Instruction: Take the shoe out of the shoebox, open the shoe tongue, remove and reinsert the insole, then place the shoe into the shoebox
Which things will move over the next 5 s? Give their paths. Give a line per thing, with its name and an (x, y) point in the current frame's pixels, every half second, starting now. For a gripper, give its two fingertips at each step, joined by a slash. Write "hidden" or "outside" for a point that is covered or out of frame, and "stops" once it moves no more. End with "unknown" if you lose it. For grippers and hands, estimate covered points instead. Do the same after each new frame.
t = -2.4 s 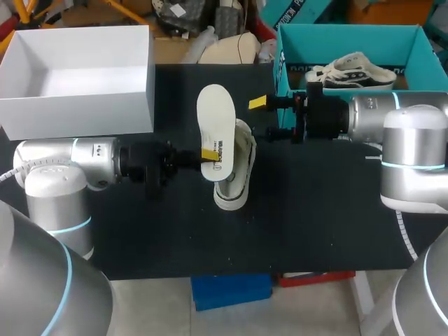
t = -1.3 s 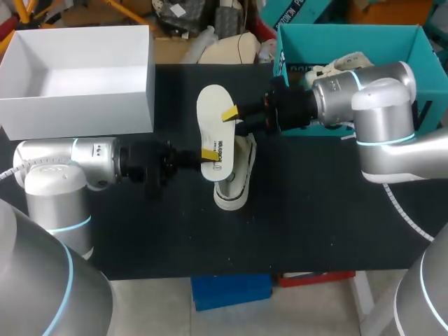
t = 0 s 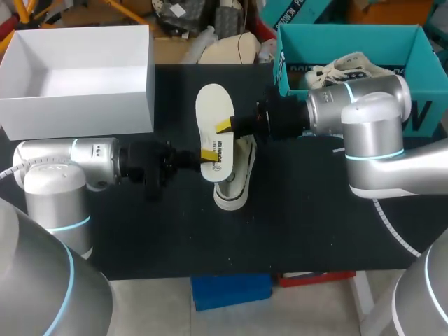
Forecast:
robot's left gripper: (218, 159)/(218, 161) (209, 146)/(203, 159) (199, 133)/(180, 153) (208, 127)/(184, 149) (218, 112)/(191, 135) (227, 120)/(197, 138) (230, 122)/(193, 132) (230, 131)/(190, 140) (232, 136)/(191, 142) (236, 138)/(195, 141) (235, 124)/(194, 126)

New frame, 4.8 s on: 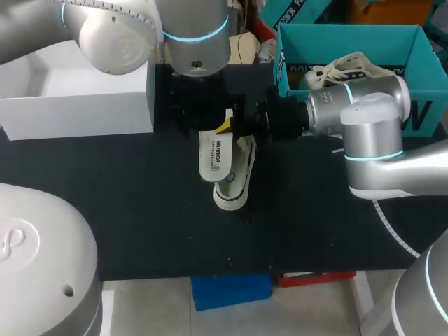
robot's left gripper: (235, 134)/(194, 136) (234, 107)/(195, 109) (239, 82)/(202, 84) (243, 75)/(207, 77) (241, 91)/(204, 93) (235, 122)/(195, 125) (229, 129)/(190, 137) (209, 123)/(177, 139) (201, 117)/(182, 142) (196, 133)/(187, 156) (191, 137)/(192, 158)

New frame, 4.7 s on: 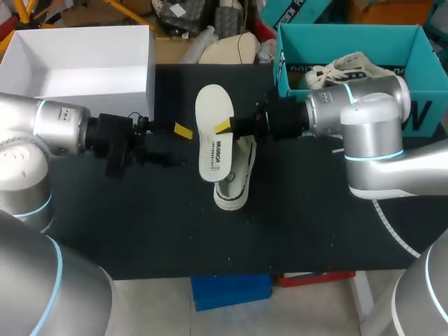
white insole: (215, 133) (215, 133) (215, 133) (215, 133) (215, 134) (218, 138) (211, 151) (203, 163) (205, 170) (207, 176) (212, 183)
robot's left gripper: (191, 138)/(187, 160) (195, 137)/(197, 156) (209, 141)/(209, 144) (209, 139)/(210, 143) (212, 136)/(213, 141) (213, 141)/(213, 141) (205, 163)/(205, 164) (199, 167)/(199, 168) (199, 175)/(199, 176) (203, 179)/(203, 180) (208, 185)/(207, 186)
robot's right gripper: (214, 131)/(214, 132) (214, 131)/(214, 132) (214, 131)/(214, 132) (214, 131)/(215, 132) (214, 131)/(214, 132) (214, 130)/(215, 133) (218, 122)/(227, 137) (225, 122)/(238, 139) (230, 137)/(247, 147) (253, 157)/(276, 165) (269, 175)/(295, 182)

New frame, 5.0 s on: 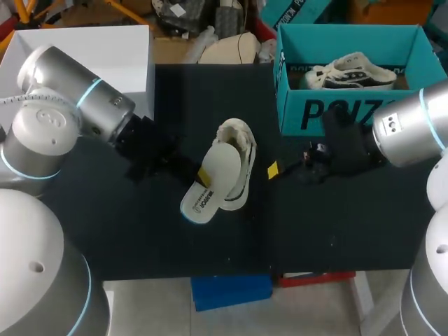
white insole: (212, 183) (209, 190) (209, 192) (219, 187) (227, 179) (232, 171) (231, 171) (230, 172) (230, 171) (232, 166) (233, 164)
robot's left gripper: (208, 185)/(207, 186) (206, 191)/(205, 192) (206, 192)/(205, 193) (216, 188)/(214, 189) (226, 178)/(224, 178) (234, 171)/(229, 175) (239, 171)/(214, 185) (224, 185)/(216, 190) (217, 186)/(216, 187) (223, 172)/(222, 173) (227, 174)/(226, 174)

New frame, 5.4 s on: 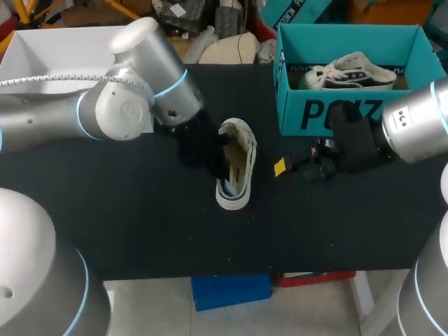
robot's left gripper: (230, 181)/(228, 181) (237, 178)/(218, 182) (231, 181)/(224, 181) (223, 184)/(223, 184) (225, 191)/(225, 191) (236, 186)/(236, 186) (230, 137)/(230, 137) (226, 110)/(226, 110) (231, 119)/(231, 119) (236, 137)/(236, 137) (236, 150)/(236, 150)

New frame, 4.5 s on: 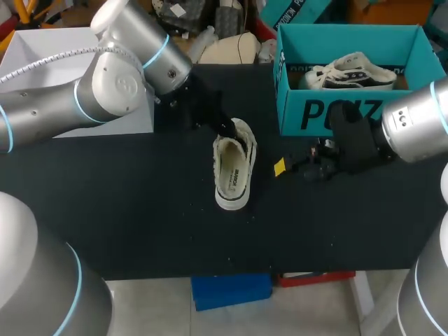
white insole: (233, 168) (233, 168) (233, 168) (233, 168) (233, 168) (233, 168) (235, 164) (240, 141) (228, 99) (192, 69) (159, 62)
black and white canvas shoe: (234, 164) (234, 164) (234, 164) (234, 164) (234, 164) (234, 164) (235, 160) (240, 138) (227, 96) (190, 69) (155, 62)
robot's left gripper: (236, 137)/(236, 137) (236, 150)/(236, 150) (227, 138)/(222, 141) (222, 140)/(194, 143) (221, 153)/(203, 154) (221, 164)/(209, 165) (220, 165)/(219, 165) (229, 138)/(228, 138) (221, 96)/(220, 96) (152, 65)/(152, 66) (137, 70)/(136, 70)

